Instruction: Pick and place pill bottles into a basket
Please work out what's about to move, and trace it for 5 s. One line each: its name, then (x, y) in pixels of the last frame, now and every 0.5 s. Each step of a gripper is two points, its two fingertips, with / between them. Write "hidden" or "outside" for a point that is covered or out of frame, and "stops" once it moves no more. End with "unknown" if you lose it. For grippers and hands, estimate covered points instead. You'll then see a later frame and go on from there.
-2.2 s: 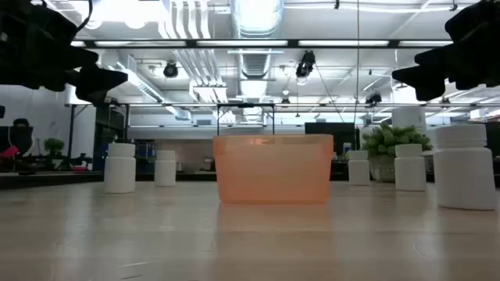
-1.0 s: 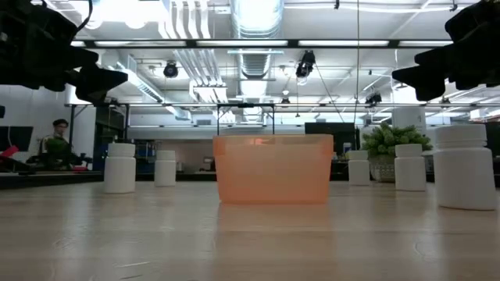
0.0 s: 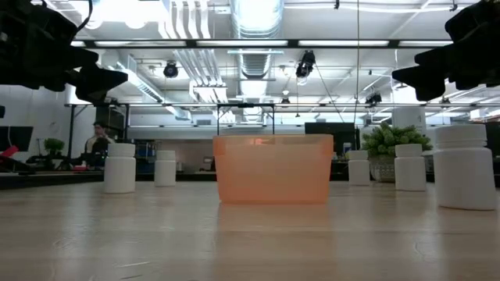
robot's right gripper: (412, 62)/(392, 76) (412, 62)/(392, 76) (412, 62)/(392, 76) (412, 62)/(392, 76) (412, 62)/(392, 76) (412, 62)/(392, 76) (412, 62)/(392, 76) (412, 62)/(392, 76) (412, 62)/(391, 74) (412, 55)/(391, 70) (412, 12)/(392, 32)

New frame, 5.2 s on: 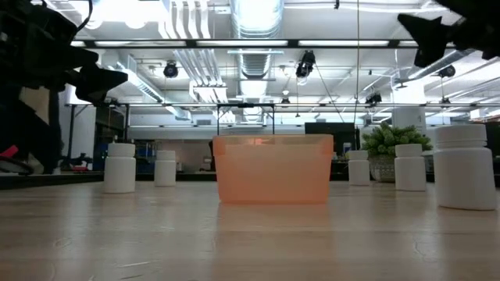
robot's right gripper: outside/(397, 14) outside outside outside outside outside outside outside outside outside outside

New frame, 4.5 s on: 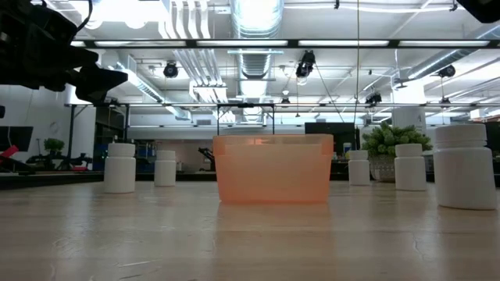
white pill bottle: hidden hidden hidden hidden hidden hidden hidden hidden (451, 50) (370, 59) (326, 64)
robot's right gripper: outside outside outside outside outside outside outside outside outside/(410, 26) (369, 34)/(346, 47) (333, 44)/(316, 53)

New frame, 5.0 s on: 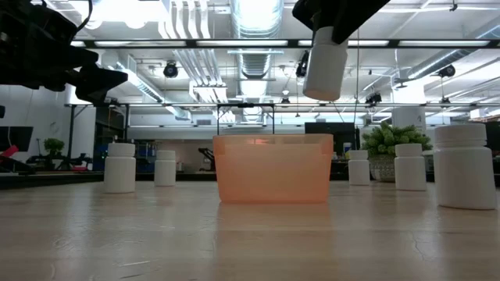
white pill bottle: (326, 64) (304, 93) (303, 122) (302, 144) (302, 144) (303, 152) (304, 164) (305, 165) (305, 166) stops
robot's right gripper: (333, 44)/(316, 53) (311, 74)/(294, 80) (306, 106)/(289, 109) (310, 125)/(293, 126) (311, 124)/(293, 127) (310, 132)/(292, 134) (310, 142)/(293, 144) (310, 145)/(292, 147) (311, 149)/(293, 150) (312, 150)/(292, 151) (315, 152)/(291, 153)

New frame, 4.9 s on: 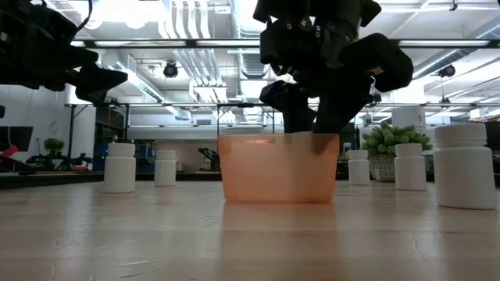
robot's right gripper: (316, 152)/(291, 153) (305, 139)/(282, 142) (318, 127)/(293, 132) (344, 110)/(314, 119) (408, 88)/(361, 103) (446, 71)/(392, 90) (474, 82)/(417, 99) (489, 109)/(432, 123) (489, 126)/(433, 136) (490, 135)/(435, 143) (480, 136)/(440, 141)

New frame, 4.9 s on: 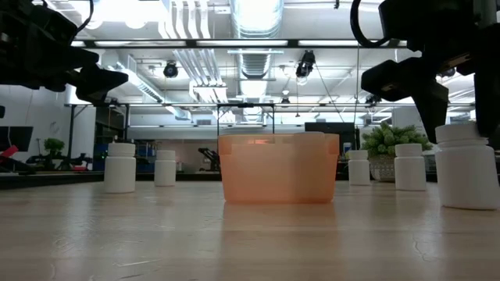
white pill bottle: (466, 166) (446, 134) (420, 104) (365, 80) (324, 75) (307, 96) (299, 113) (297, 123) (295, 133) (296, 147) (299, 164)
robot's right gripper: (480, 136)/(440, 141) (474, 119)/(435, 127) (431, 66)/(399, 78) (360, 32)/(341, 44) (328, 48)/(316, 56) (310, 78)/(301, 82) (299, 89)/(290, 92) (303, 108)/(294, 109) (301, 119)/(292, 120) (300, 130)/(291, 131) (302, 147)/(292, 147)

